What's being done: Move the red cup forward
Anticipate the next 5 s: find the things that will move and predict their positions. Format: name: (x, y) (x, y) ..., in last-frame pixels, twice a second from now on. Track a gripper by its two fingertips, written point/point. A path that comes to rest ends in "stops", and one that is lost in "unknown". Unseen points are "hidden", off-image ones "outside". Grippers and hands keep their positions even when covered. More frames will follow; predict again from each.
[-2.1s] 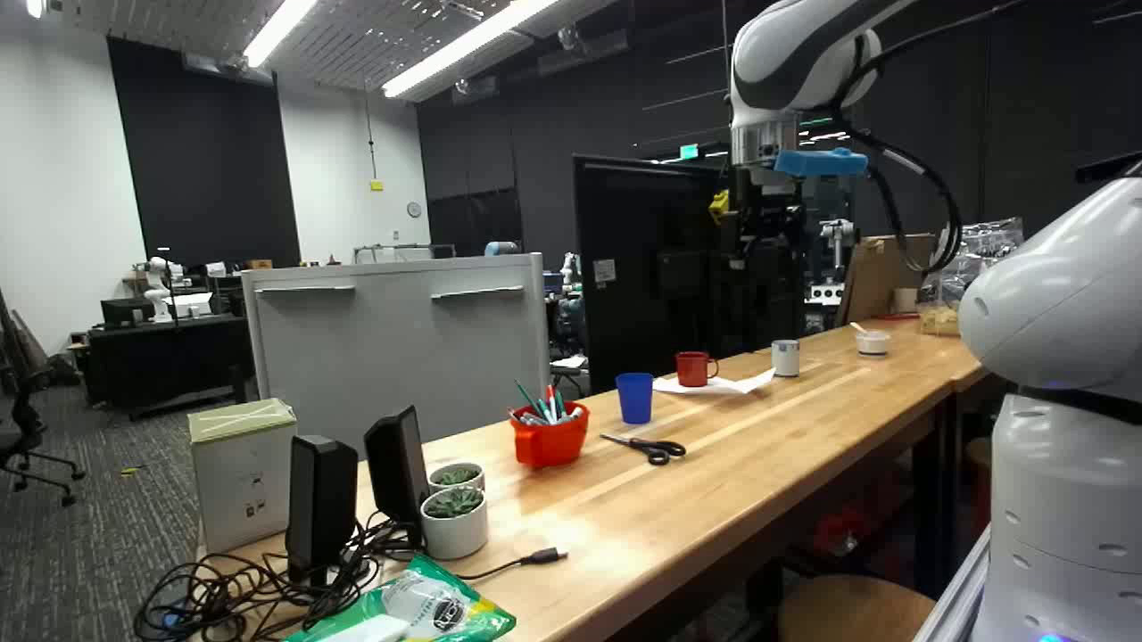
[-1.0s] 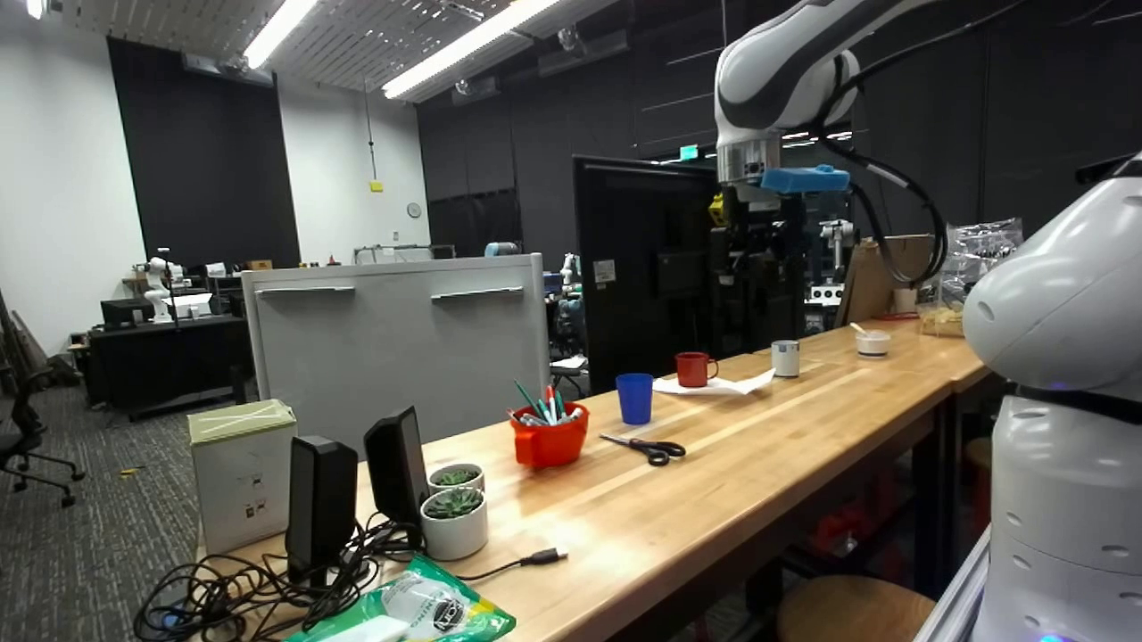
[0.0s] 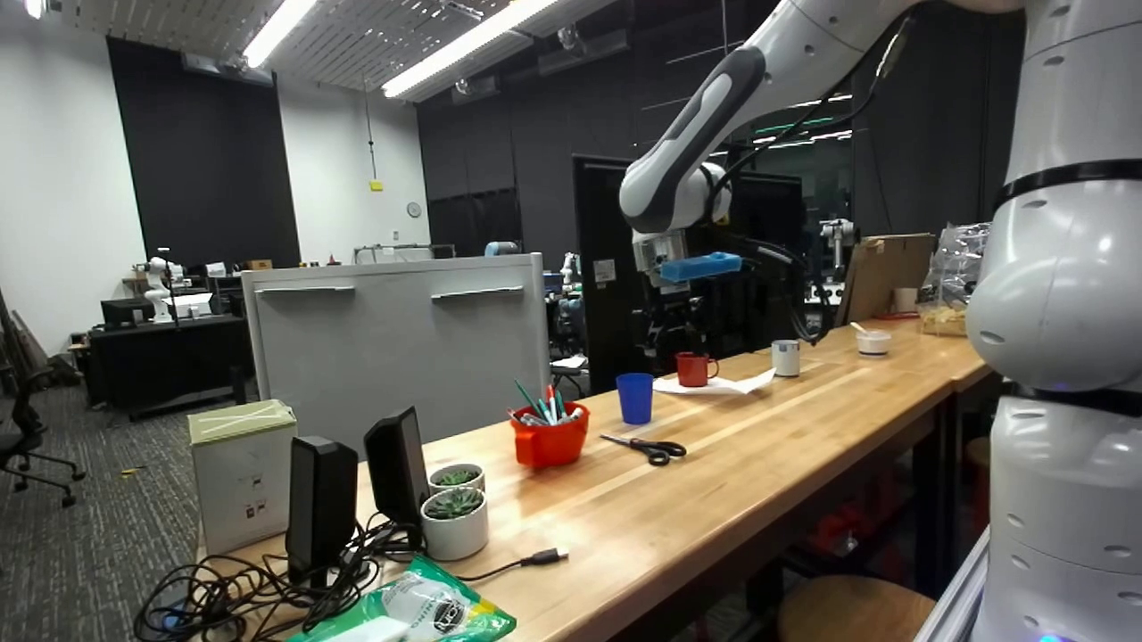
gripper: (698, 359)/(660, 371) (693, 363)/(655, 375) (673, 383)/(635, 393) (644, 396)/(605, 406) (617, 407)/(577, 416) (606, 407)/(567, 416) (598, 418)/(569, 425) (589, 422)/(578, 424) (585, 415)/(578, 417) stops

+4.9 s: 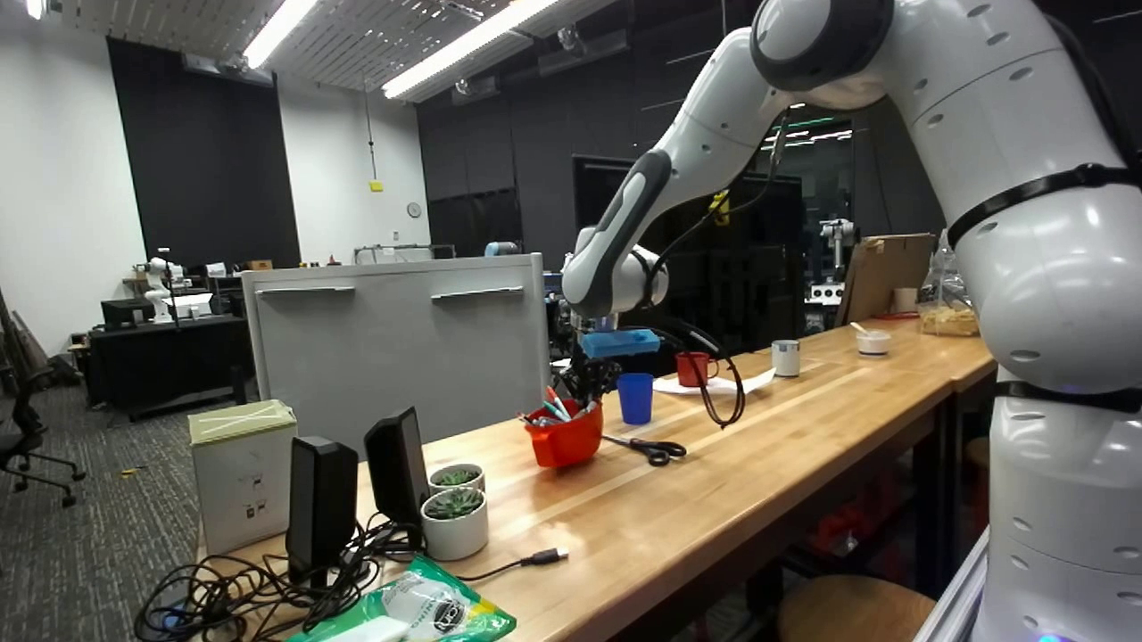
red plastic measuring cup with pens: (566, 435) (561, 419) (568, 401) (579, 392) (585, 397) (623, 395) (669, 388) (701, 388) (724, 392) (738, 398) (745, 405)
marker pen with teal barrel: (562, 408) (559, 392) (567, 375) (579, 367) (583, 373) (623, 372) (667, 366) (699, 366) (722, 370) (736, 374) (744, 381)
gripper: (590, 415)/(583, 416) (586, 397)/(579, 398) (582, 387)/(574, 387) (612, 374)/(605, 374) (609, 386)/(602, 386) (649, 381)/(642, 381) (700, 375)/(692, 374) (731, 377)/(723, 377) (755, 381)/(747, 380) (771, 384)/(763, 384) (775, 387)/(765, 386)

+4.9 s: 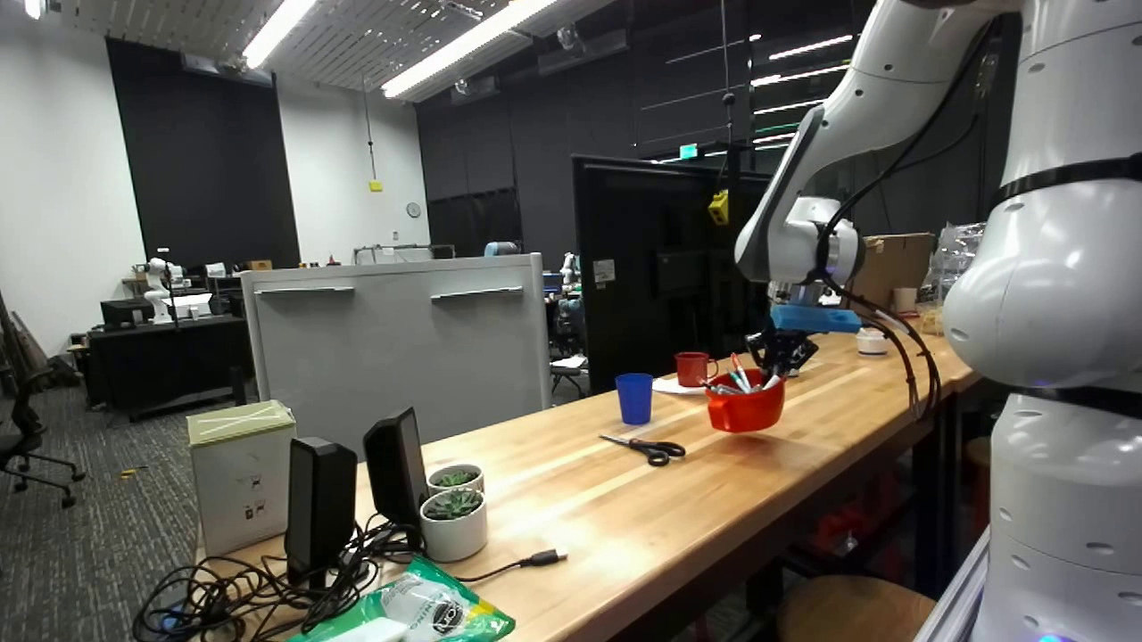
gripper: (775, 387)/(765, 386) (784, 385)/(756, 384) (789, 379)/(746, 376) (780, 370)/(737, 363) (776, 369)/(734, 363) (773, 372)/(731, 367) (768, 378)/(726, 375) (766, 385)/(725, 384) (767, 394)/(726, 394) (768, 403)/(727, 403) (765, 411)/(727, 411)

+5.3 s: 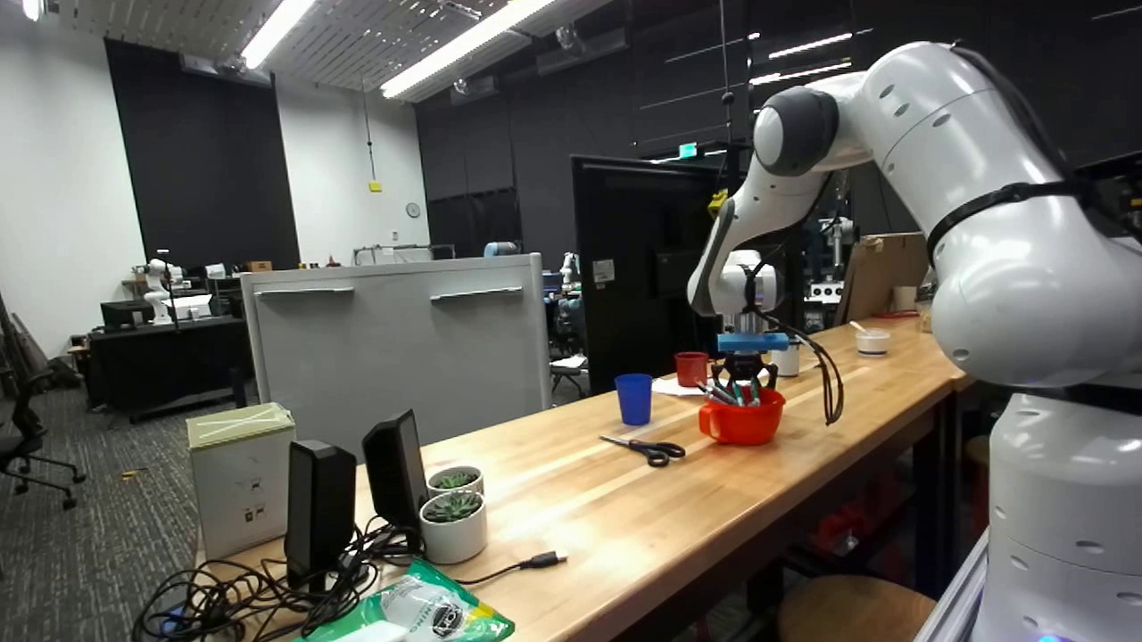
marker pen with teal barrel: (755, 396) (753, 397) (749, 392) (751, 379) (752, 364) (754, 356) (758, 366) (758, 378) (755, 389) stops
gripper: (759, 410)/(731, 410) (755, 410)/(749, 409) (753, 404)/(748, 404) (756, 383)/(752, 383) (761, 359)/(756, 360) (769, 359)/(764, 359) (773, 367)/(768, 367) (770, 380)/(765, 379) (768, 392)/(763, 392) (767, 398)/(754, 397) (768, 396)/(734, 394)

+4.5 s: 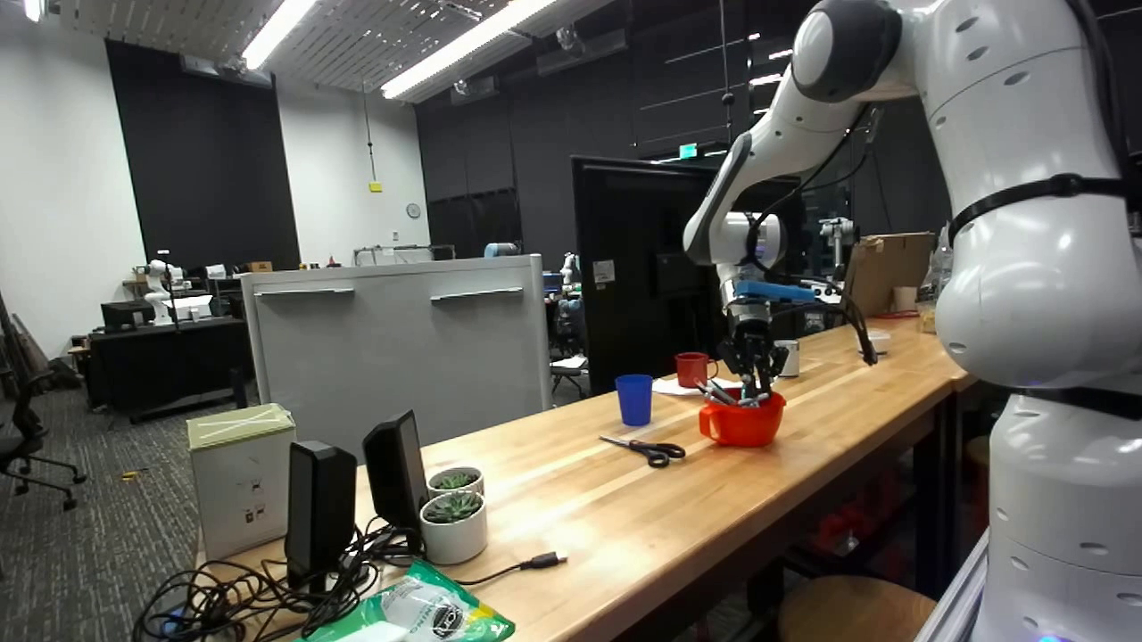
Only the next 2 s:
gripper: (767, 398)/(755, 397) (769, 396)/(735, 394) (760, 386)/(724, 391) (742, 373)/(710, 384) (701, 364)/(669, 377)

